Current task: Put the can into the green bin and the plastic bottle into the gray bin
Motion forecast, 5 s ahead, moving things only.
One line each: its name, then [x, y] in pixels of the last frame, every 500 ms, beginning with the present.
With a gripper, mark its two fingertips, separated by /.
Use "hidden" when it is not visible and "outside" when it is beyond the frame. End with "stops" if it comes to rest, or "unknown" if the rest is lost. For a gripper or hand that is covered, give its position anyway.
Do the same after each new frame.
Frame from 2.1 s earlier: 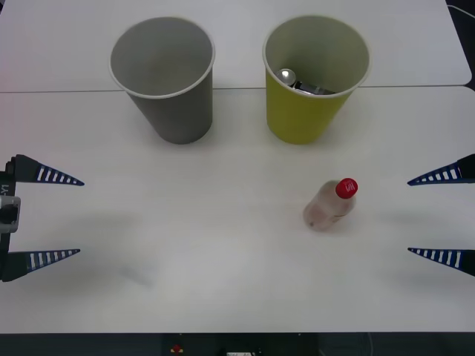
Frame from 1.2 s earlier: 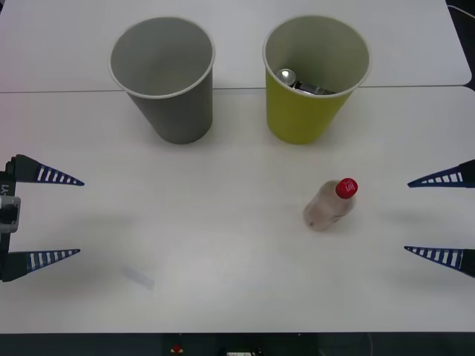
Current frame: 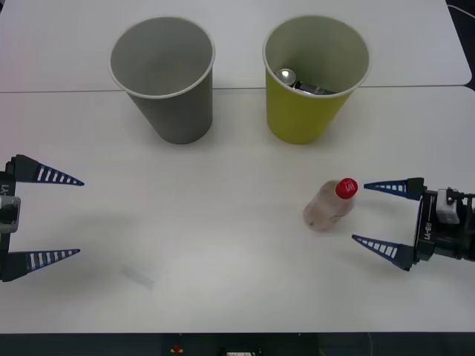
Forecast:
plastic bottle with red cap: [330, 205] [330, 205] [330, 205] [329, 208] [331, 210] [337, 204] [342, 188] [337, 171] [323, 154] [301, 124] [267, 88]
robot's right gripper: [356, 235]/[366, 189] [332, 232]/[345, 188] [312, 229]/[327, 187] [311, 217]/[320, 195] [315, 211]/[318, 203] [321, 207]/[323, 199] [328, 194]/[330, 185] [319, 176]/[322, 168] [303, 162]/[307, 154] [279, 137]/[284, 128] [254, 82]/[259, 73]

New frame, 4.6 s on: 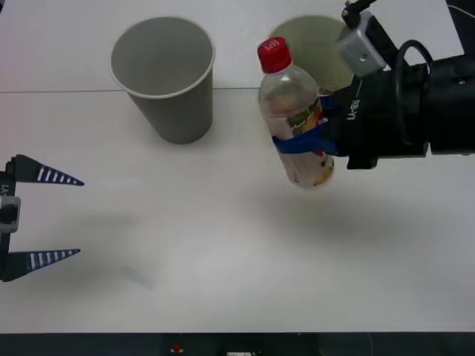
plastic bottle with red cap: [296, 117] [259, 81] [223, 45] [187, 12] [162, 13] [158, 29] [162, 67] [169, 80] [175, 93] [179, 100] [181, 99]
robot's right gripper: [275, 128]/[280, 118] [249, 70]/[254, 61] [209, 17]/[215, 9] [165, 11]/[171, 4] [138, 9]/[145, 3] [134, 10]/[144, 1] [121, 28]/outside [142, 21]/outside [199, 20]/outside [270, 62]/[293, 12] [327, 123]/[340, 66]

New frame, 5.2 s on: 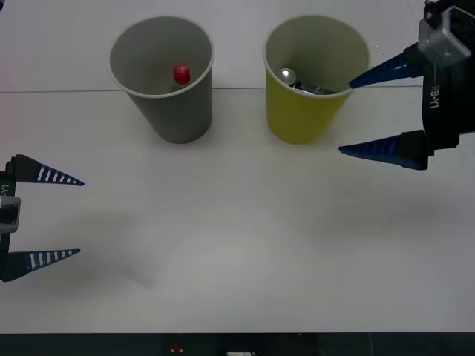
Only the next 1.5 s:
robot's right gripper: [345, 145]/[354, 86] [379, 192]/[382, 130] [396, 223]/[398, 161] [412, 237]/[410, 176]

